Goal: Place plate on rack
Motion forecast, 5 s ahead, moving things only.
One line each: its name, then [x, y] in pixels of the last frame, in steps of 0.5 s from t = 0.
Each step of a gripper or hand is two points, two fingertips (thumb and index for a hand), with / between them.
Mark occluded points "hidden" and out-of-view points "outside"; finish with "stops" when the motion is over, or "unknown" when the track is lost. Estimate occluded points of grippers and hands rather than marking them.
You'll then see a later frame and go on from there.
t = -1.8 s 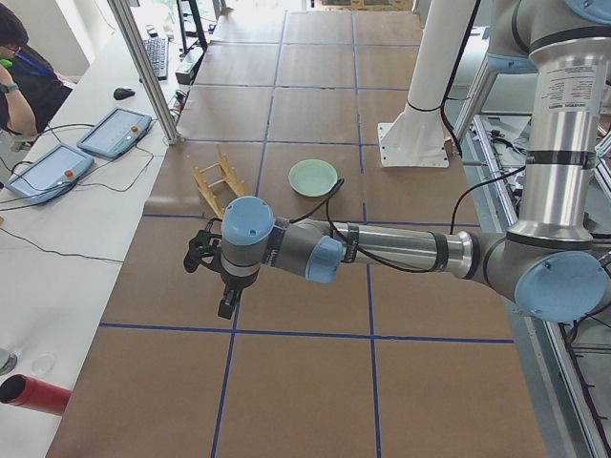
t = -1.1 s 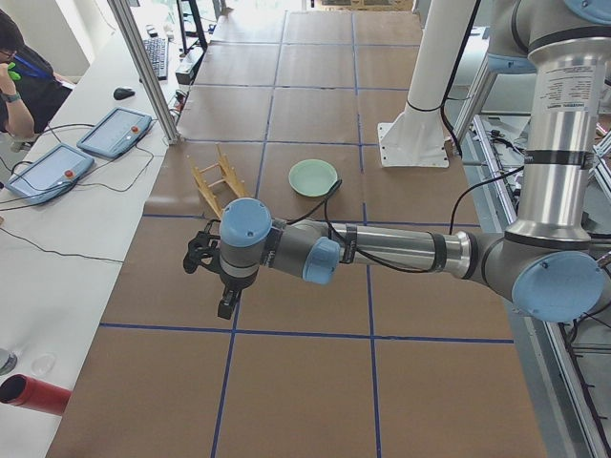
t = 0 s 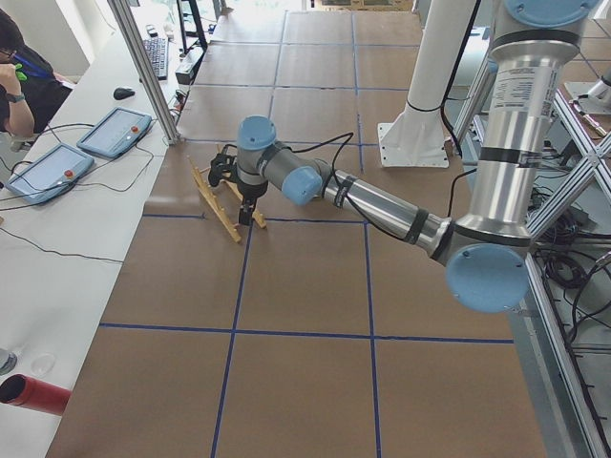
light green plate: [313, 177] [313, 177] [313, 177] [313, 177] [313, 177] [313, 177] [313, 177] [309, 170] [304, 161] [281, 141] [251, 115]
robot gripper: [243, 225]/[246, 220] [271, 186]/[273, 182] [291, 163]/[292, 159] [296, 165]/[298, 160] [302, 166]/[303, 162] [305, 167]/[305, 163] [306, 167]/[306, 163] [302, 157]/[303, 153] [297, 144]/[298, 140] [275, 120]/[277, 116] [245, 91]/[247, 87]
human hand: [17, 67]/[13, 66] [21, 68]/[16, 66] [24, 69]/[19, 67] [28, 70]/[22, 68] [31, 70]/[25, 68] [34, 71]/[28, 69] [37, 71]/[30, 70] [39, 72]/[32, 70] [40, 72]/[34, 70] stops

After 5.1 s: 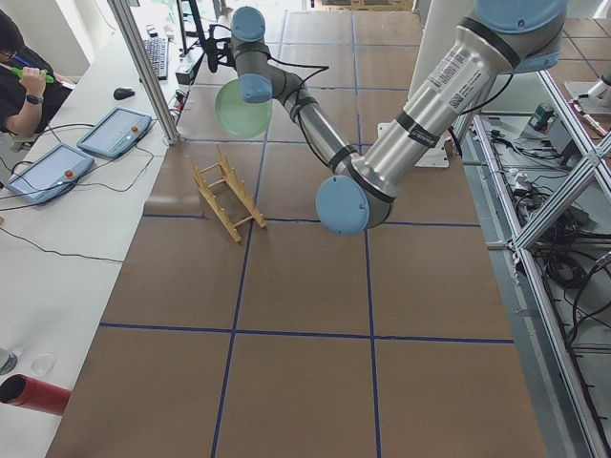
light green plate: [243, 109] [223, 117] [202, 126] [188, 133] [192, 139] [195, 145] [200, 151] [206, 156] stops
robot gripper: [238, 84]/[240, 80] [218, 96]/[220, 92] [198, 108]/[200, 104] [185, 118]/[187, 114] [189, 124]/[191, 120] [192, 130]/[194, 126] [197, 136]/[199, 132] [203, 142]/[205, 137] [209, 146]/[212, 140] [212, 185]/[216, 178] [215, 242]/[218, 236]

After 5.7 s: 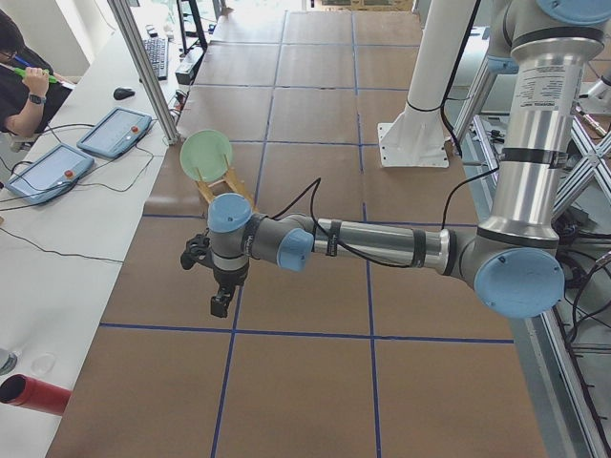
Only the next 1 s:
robot gripper: [218, 317]/[221, 311] [222, 324]/[225, 319] [225, 331]/[228, 325]

